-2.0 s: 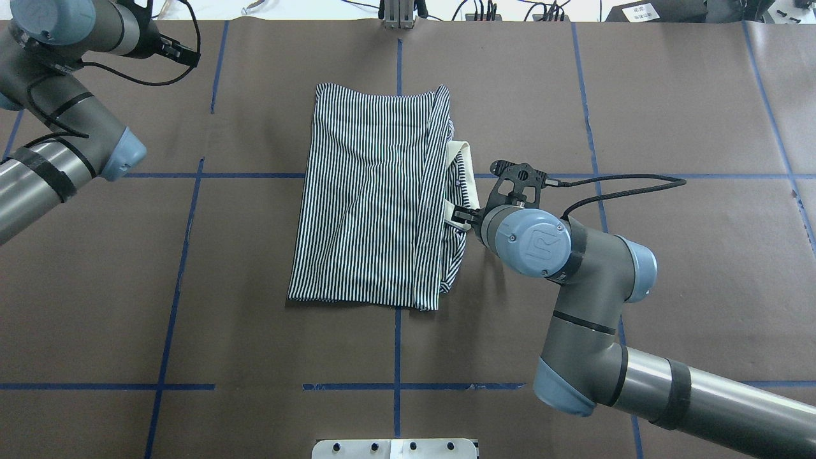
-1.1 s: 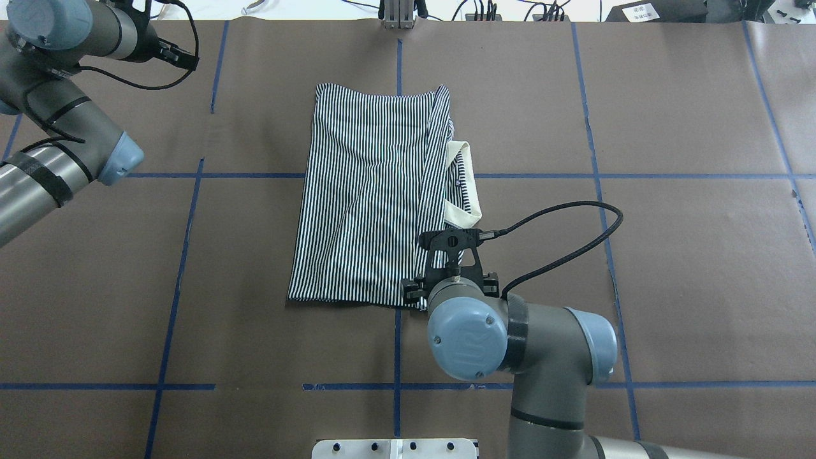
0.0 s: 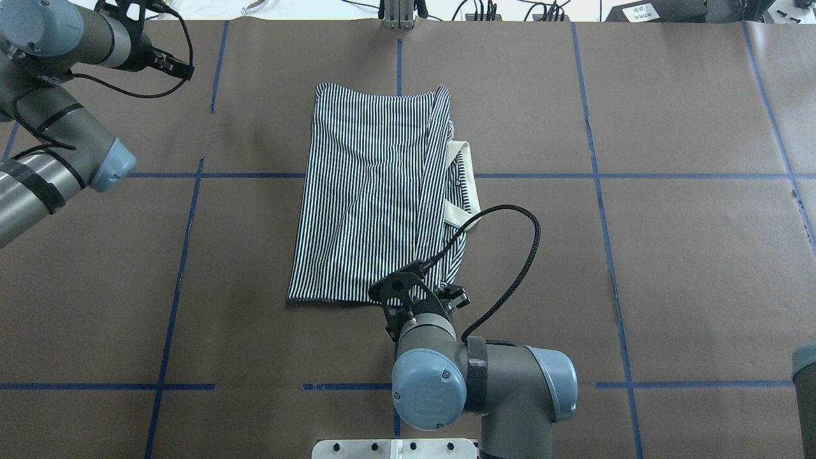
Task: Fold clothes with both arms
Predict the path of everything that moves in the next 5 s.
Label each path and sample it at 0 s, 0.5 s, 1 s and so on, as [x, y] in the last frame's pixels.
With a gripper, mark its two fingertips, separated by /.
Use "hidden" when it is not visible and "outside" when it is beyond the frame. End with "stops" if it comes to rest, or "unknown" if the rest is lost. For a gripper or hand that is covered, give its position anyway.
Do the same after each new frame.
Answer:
robot's left gripper: [150, 50]/[190, 71] [149, 50]/[190, 71] [150, 50]/[191, 71] [151, 50]/[192, 72] [152, 53]/[192, 74] [152, 54]/[193, 75] [153, 54]/[194, 75] [155, 56]/[195, 77] [157, 57]/[197, 78] [164, 61]/[203, 82] [167, 67]/[206, 87]
robot's right gripper: [417, 300]/[436, 290] [399, 300]/[417, 290] [402, 301]/[420, 290] [411, 300]/[427, 290] [415, 300]/[428, 292] [422, 294]/[422, 294] [453, 294]/[453, 294] [469, 312]/[470, 311] [464, 312]/[497, 302] [449, 274]/[498, 262] [437, 267]/[484, 257]

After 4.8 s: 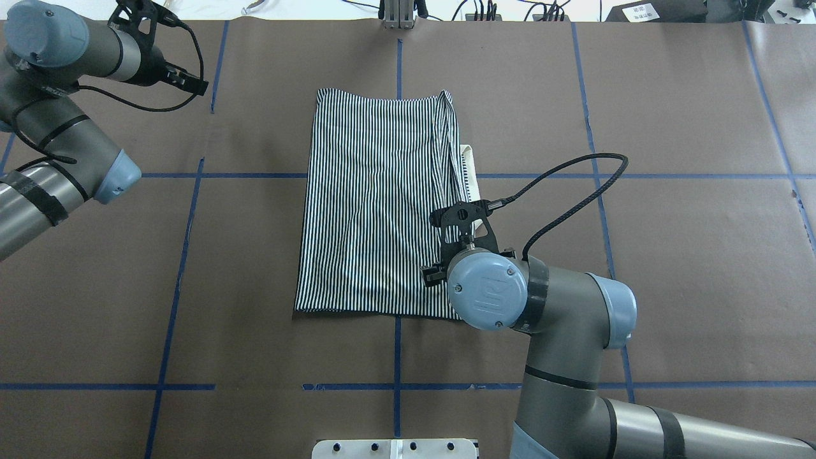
striped shirt with cream collar: [385, 207] [385, 207] [385, 207] [385, 207] [385, 207] [385, 207] [385, 207] [385, 207] [386, 207] [411, 209] [421, 210]
robot's right gripper: [441, 267]/[489, 257] [436, 269]/[483, 259] [447, 274]/[492, 262] [470, 268]/[515, 253] [496, 254]/[541, 239] [453, 235]/[500, 224] [426, 228]/[472, 221] [440, 235]/[484, 226] [470, 226]/[514, 214] [503, 212]/[548, 199] [502, 208]/[549, 195]

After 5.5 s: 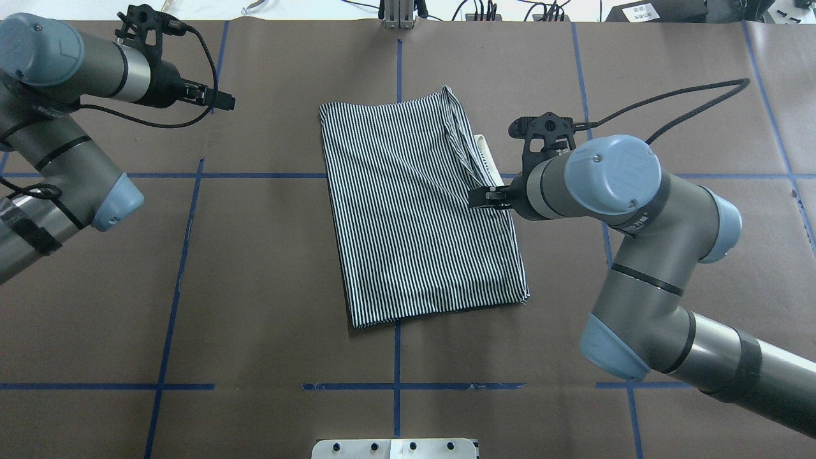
striped shirt with cream collar: [421, 210] [421, 210] [421, 210] [421, 210] [421, 210] [421, 210] [421, 210] [421, 210] [417, 211] [407, 216] [402, 220]
robot's left gripper: [195, 94]/[235, 106] [276, 209]/[318, 206] [333, 308]/[364, 293] [350, 331]/[373, 318] [353, 329]/[374, 316] [349, 317]/[370, 304] [353, 317]/[373, 304] [360, 311]/[367, 306] [358, 306]/[359, 306] [327, 311]/[328, 310] [326, 316]/[326, 315]
robot's right gripper: [480, 202]/[528, 202] [506, 205]/[549, 215] [511, 199]/[553, 214] [511, 198]/[553, 213] [512, 198]/[554, 213] [511, 198]/[553, 213] [511, 198]/[553, 213] [511, 198]/[553, 213] [504, 202]/[541, 221] [463, 246]/[499, 270] [449, 285]/[482, 307]

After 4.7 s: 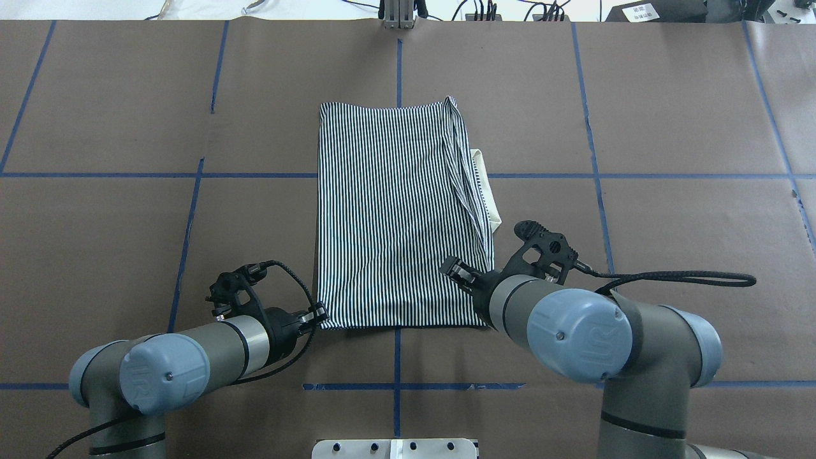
striped shirt with cream collar: [402, 219] [402, 220] [401, 221] [401, 221] [400, 222] [400, 222] [400, 222] [400, 222] [399, 225] [397, 230] [395, 235]
robot's right gripper: [452, 268]/[486, 291] [447, 286]/[478, 307] [446, 281]/[478, 301] [447, 282]/[477, 300] [439, 286]/[469, 302] [442, 289]/[471, 305] [444, 289]/[473, 305] [445, 290]/[473, 305] [447, 291]/[470, 304] [455, 296]/[458, 298] [448, 291]/[451, 293]

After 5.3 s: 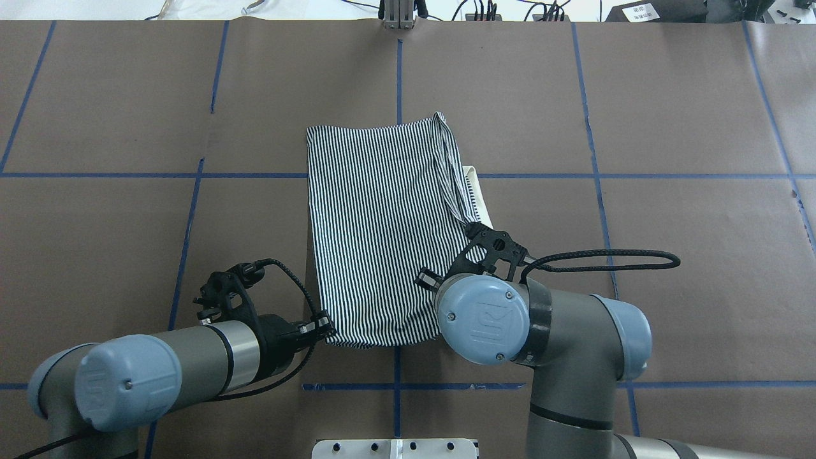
striped shirt with cream collar: [394, 237] [387, 260] [385, 243] [386, 230] [386, 226] [386, 226] [386, 226] [386, 225] [386, 224] [388, 219] [389, 212]
robot's left gripper: [332, 326]/[332, 326] [322, 340]/[322, 340] [322, 261]/[323, 261] [308, 190]/[309, 190] [306, 177]/[307, 177] [302, 178]/[311, 176] [261, 156]/[302, 159] [246, 146]/[292, 152] stops
robot's right gripper: [450, 292]/[452, 293] [460, 320]/[463, 321] [459, 275]/[461, 276] [427, 211]/[430, 213] [420, 182]/[422, 183] [419, 179]/[428, 184] [395, 173]/[434, 188] [382, 217]/[428, 223] [390, 226]/[435, 226] [415, 182]/[458, 181] [442, 115]/[485, 116]

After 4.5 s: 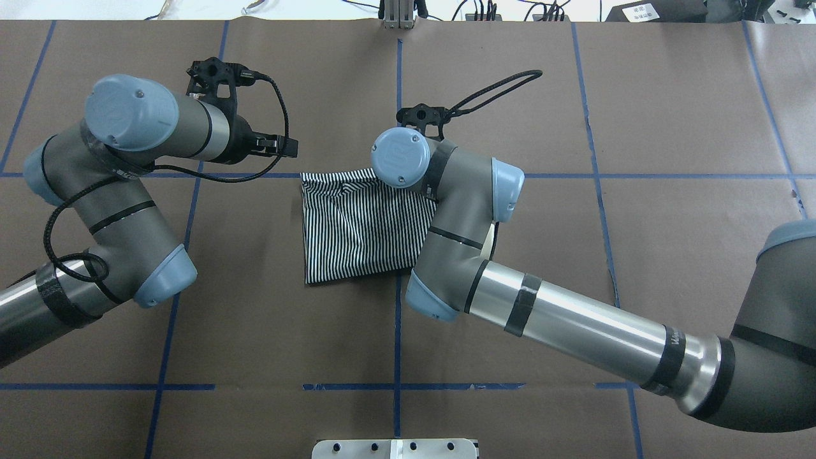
robot's left gripper: [247, 147]/[292, 151] [246, 149]/[292, 154] [277, 172]/[321, 174] [306, 196]/[349, 199] [294, 173]/[337, 175] [243, 120]/[285, 126] [233, 112]/[277, 121] [171, 126]/[221, 145] [47, 102]/[97, 133] outside outside
robot's right gripper: [416, 175]/[459, 175] [443, 111]/[487, 112] [452, 104]/[498, 107] [460, 109]/[506, 112] [462, 111]/[508, 114] [463, 112]/[508, 115] [483, 119]/[529, 120] [579, 134]/[627, 129] [724, 145]/[772, 131] outside outside

